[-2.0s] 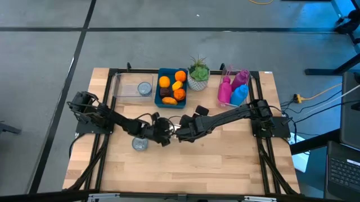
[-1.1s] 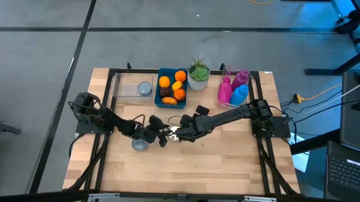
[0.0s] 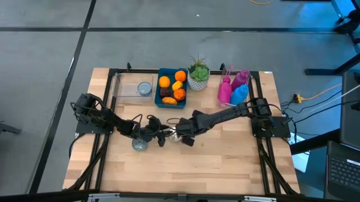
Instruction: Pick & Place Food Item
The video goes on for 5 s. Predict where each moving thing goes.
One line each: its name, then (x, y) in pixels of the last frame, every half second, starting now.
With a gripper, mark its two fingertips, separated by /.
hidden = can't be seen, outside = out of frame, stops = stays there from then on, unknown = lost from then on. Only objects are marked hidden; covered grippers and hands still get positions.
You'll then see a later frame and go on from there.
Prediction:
tin can with pink and blue label: (175, 134) (174, 135) (172, 135) (168, 134) (167, 133) (169, 131) (169, 133) (167, 133) stops
robot's left gripper: (162, 129)/(164, 133) (162, 129)/(164, 133) (161, 128)/(164, 132) (155, 126)/(157, 130) (155, 125)/(156, 129) (153, 115)/(154, 119) (155, 112)/(156, 118) (140, 117)/(140, 125) (132, 115)/(132, 122) (130, 112)/(130, 119) (128, 110)/(129, 118)
robot's right gripper: (190, 129)/(191, 126) (183, 139)/(184, 135) (181, 137)/(182, 133) (171, 132)/(172, 128) (175, 129)/(176, 125) (180, 127)/(182, 123) (186, 133)/(185, 129) (175, 127)/(173, 122) (174, 122)/(169, 111) (176, 128)/(170, 118) (175, 134)/(168, 124)

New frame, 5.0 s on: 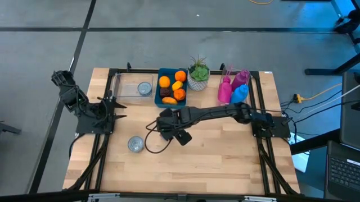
tin can with pink and blue label: (165, 135) hidden hidden hidden hidden hidden hidden (143, 85) (146, 92) (147, 99) (146, 102)
robot's left gripper: (128, 110)/(129, 118) (128, 110)/(129, 117) (128, 110)/(129, 117) (128, 110)/(129, 117) (128, 110)/(129, 117) (128, 110)/(129, 117) (128, 110)/(129, 117) (126, 97)/(129, 104) (128, 97)/(132, 109) (132, 99)/(139, 110) (143, 99)/(147, 112)
robot's right gripper: (175, 134)/(168, 124) (171, 135)/(164, 126) (170, 137)/(164, 128) (169, 137)/(163, 128) (168, 135)/(163, 129) (165, 124)/(161, 118) (147, 95)/(146, 87) (143, 85)/(142, 77) (149, 94)/(148, 85) (148, 101)/(148, 92) (148, 106)/(147, 97)

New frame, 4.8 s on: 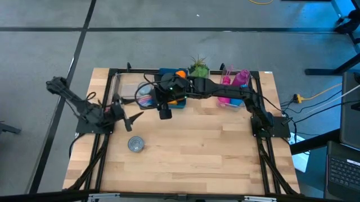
tin can with pink and blue label: (146, 101) (146, 103) (146, 103) (145, 100) (141, 90) hidden hidden hidden hidden hidden hidden
robot's left gripper: (140, 101)/(145, 113) (148, 101)/(151, 114) (151, 101)/(153, 108) (150, 99)/(152, 106) (141, 86)/(146, 91) (135, 82)/(139, 87) (142, 77)/(144, 82) (135, 72)/(135, 78) (133, 78)/(131, 84) (139, 80)/(138, 85) (141, 77)/(140, 83)
robot's right gripper: (148, 104)/(147, 96) (148, 108)/(146, 98) (148, 108)/(147, 99) (148, 109)/(147, 97) (164, 104)/(165, 90) (174, 120)/(174, 107) (175, 129)/(174, 116) (181, 138)/(179, 124) (186, 143)/(183, 130) (189, 148)/(185, 134) (189, 148)/(185, 134)

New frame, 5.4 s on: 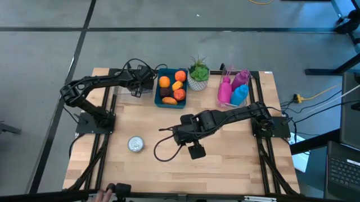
short silver can: (136, 144) (136, 144) (136, 144) (136, 144) (136, 143) (137, 140) (139, 136) (140, 133) (141, 133) (144, 133) hidden
robot's left gripper: (142, 75)/(140, 84) (138, 83)/(137, 91) (143, 71)/(143, 80) (136, 113)/(137, 122) (135, 139)/(135, 148) (134, 143)/(133, 152) (139, 130)/(138, 139) (129, 126)/(134, 134) (119, 120)/(125, 127) (131, 125)/(133, 131) (160, 129)/(162, 135)
robot's right gripper: (189, 148)/(185, 134) (189, 148)/(185, 134) (189, 147)/(185, 134) (191, 147)/(188, 133) (190, 151)/(188, 137) (190, 150)/(188, 136) (184, 143)/(182, 129) (166, 136)/(165, 125) (169, 138)/(168, 127) (178, 152)/(176, 139) (187, 149)/(186, 136)

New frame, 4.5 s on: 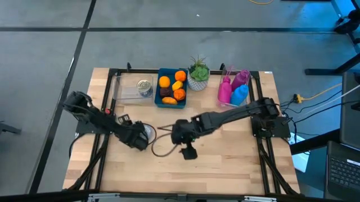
short silver can: (144, 133) hidden hidden hidden (224, 120) hidden hidden (201, 132) (199, 134) (195, 136) (192, 137)
robot's left gripper: (131, 125)/(133, 131) (160, 129)/(162, 135) (168, 118)/(169, 124) (162, 120)/(163, 126) (161, 123)/(163, 128) (161, 123)/(163, 129) (161, 123)/(162, 128) (161, 124)/(163, 130) (170, 130)/(170, 135) (184, 135)/(184, 140) (187, 132)/(187, 137)
robot's right gripper: (178, 152)/(176, 139) (187, 149)/(186, 136) (211, 119)/(216, 109) (230, 123)/(239, 116) (222, 127)/(231, 120) (208, 134)/(215, 127) (195, 135)/(202, 127) (204, 134)/(212, 127) (193, 142)/(200, 134) (204, 140)/(212, 132) (206, 138)/(213, 130)

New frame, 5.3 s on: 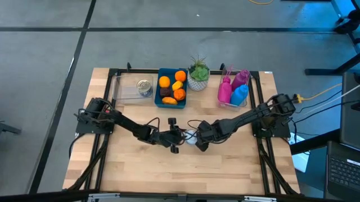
short silver can: (191, 137) (188, 135) (183, 134) (180, 133) (179, 132) (179, 133) (179, 135) (181, 135) (183, 135) (185, 134) (187, 131)
robot's left gripper: (187, 131)/(187, 136) (186, 130)/(187, 135) (185, 130)/(186, 135) (177, 128)/(178, 133) (171, 127)/(171, 132) (171, 129)/(171, 134) (171, 128)/(171, 133) (171, 129)/(171, 134) (172, 130)/(171, 135) (176, 135)/(176, 140) (176, 132)/(176, 137)
robot's right gripper: (201, 140)/(209, 133) (196, 139)/(203, 131) (190, 137)/(197, 129) (191, 137)/(197, 128) (188, 136)/(194, 128) (186, 137)/(192, 129) (179, 138)/(183, 128) (179, 138)/(182, 127) (175, 136)/(178, 125) (173, 135)/(175, 123) (195, 123)/(199, 112)

